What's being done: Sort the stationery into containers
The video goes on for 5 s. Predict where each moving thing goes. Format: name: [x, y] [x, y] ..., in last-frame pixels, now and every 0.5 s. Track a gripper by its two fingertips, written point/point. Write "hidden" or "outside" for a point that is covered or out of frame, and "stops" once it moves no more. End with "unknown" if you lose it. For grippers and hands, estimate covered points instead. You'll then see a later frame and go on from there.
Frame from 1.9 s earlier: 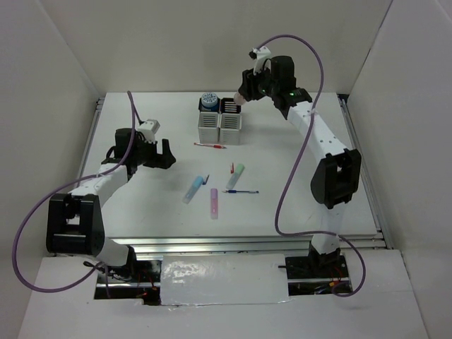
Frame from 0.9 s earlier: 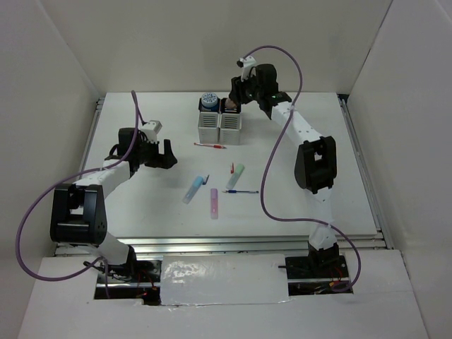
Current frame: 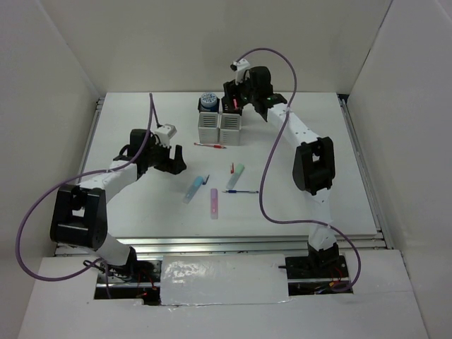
blue highlighter: [193, 190] [193, 190] [193, 190] [190, 169] [192, 133] [199, 112] [209, 119] hidden hidden hidden hidden
robot's left gripper: [170, 160]/[186, 166] [180, 174]/[194, 183] [190, 182]/[201, 190] [188, 177]/[193, 180] [189, 117]/[194, 120] [200, 101]/[204, 103] [204, 99]/[210, 103] [201, 104]/[210, 109] [207, 164]/[222, 169] [202, 197]/[216, 200] [210, 196]/[216, 197]
robot's right gripper: [224, 100]/[237, 93] [264, 108]/[279, 102] [275, 141]/[289, 136] [276, 143]/[290, 139] [275, 145]/[289, 141] [273, 148]/[287, 144] [273, 147]/[286, 144] [272, 148]/[285, 144] [273, 155]/[286, 152] [276, 157]/[289, 154] [277, 156]/[291, 153]

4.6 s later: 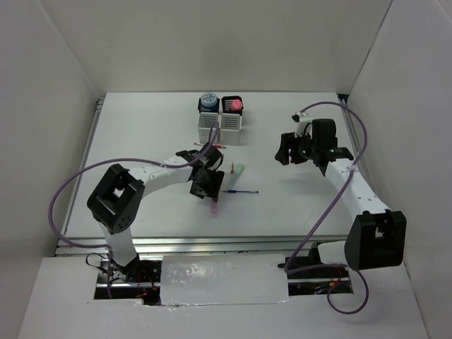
pink-purple highlighter: [214, 203] [211, 202] [208, 157] [208, 122] [206, 107] [213, 119] [211, 122] [208, 123] stops
robot's left gripper: [203, 197]/[216, 200] [210, 195]/[216, 197] [210, 154]/[215, 155] [204, 112]/[210, 114] [202, 98]/[208, 100] [203, 104]/[213, 108] [205, 111]/[216, 116] [224, 162]/[235, 170] [234, 161]/[245, 169] stops

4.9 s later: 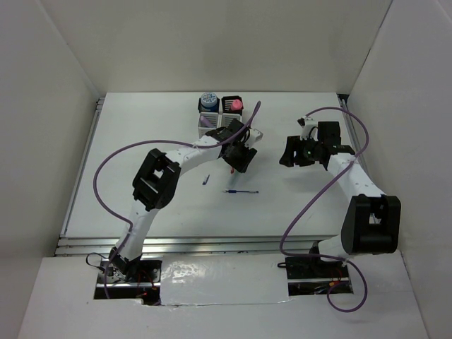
green highlighter: [235, 177] [235, 177] [235, 177] [235, 177] [231, 160] [223, 146] [214, 131] [206, 117] [207, 124] stops
robot's left gripper: [236, 164]/[245, 171] [236, 165]/[245, 172] [238, 168]/[245, 173] [240, 172]/[244, 176] [238, 154]/[243, 158] [201, 95]/[207, 98] [204, 92]/[210, 94] [207, 102]/[212, 104] [201, 109]/[215, 113] [191, 93]/[207, 99] [195, 165]/[199, 166]

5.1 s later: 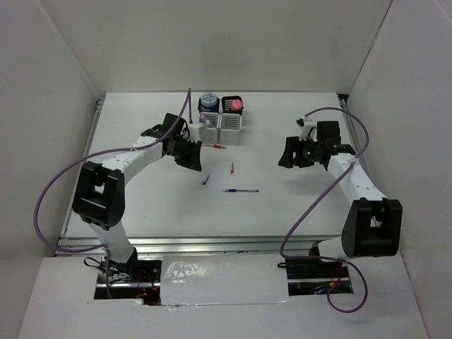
blue pen cap: [206, 180] [206, 180] [206, 180] [206, 180] [212, 175] [222, 162] [223, 160] [224, 160] [225, 160] [225, 160] [229, 158]
robot's left gripper: [198, 168]/[200, 169] [196, 179]/[205, 181] [202, 180]/[209, 182] [204, 182]/[207, 183] [210, 173]/[211, 173] [219, 161]/[221, 162] [219, 161]/[220, 162] [221, 162]/[223, 162] [221, 162]/[223, 163] [221, 162]/[223, 162] [215, 158]/[231, 167]
robot's right gripper: [279, 163]/[292, 162] [278, 165]/[291, 164] [280, 165]/[292, 164] [279, 165]/[291, 164] [260, 170]/[271, 169] [236, 154]/[245, 157] [229, 152]/[238, 158] [223, 150]/[229, 155] [223, 152]/[227, 155] stops

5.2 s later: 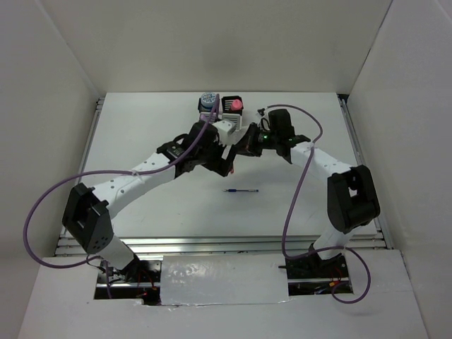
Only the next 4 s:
blue pen cap: [232, 156] [231, 159] [228, 162] [226, 163] [213, 166] [201, 168] [192, 170] stops
robot's left gripper: [212, 156]/[231, 167] [211, 167]/[221, 175] [219, 163]/[229, 172] [224, 165]/[228, 168] [219, 170]/[220, 171] [198, 171]/[199, 172] [191, 174]/[192, 175] stops
robot's right gripper: [231, 150]/[231, 150] [235, 149]/[235, 149] [227, 155]/[227, 155] [225, 156]/[225, 156] [237, 146]/[241, 148] [249, 172]/[252, 169] [240, 187]/[242, 182] [241, 191]/[242, 185] [246, 193]/[247, 188]

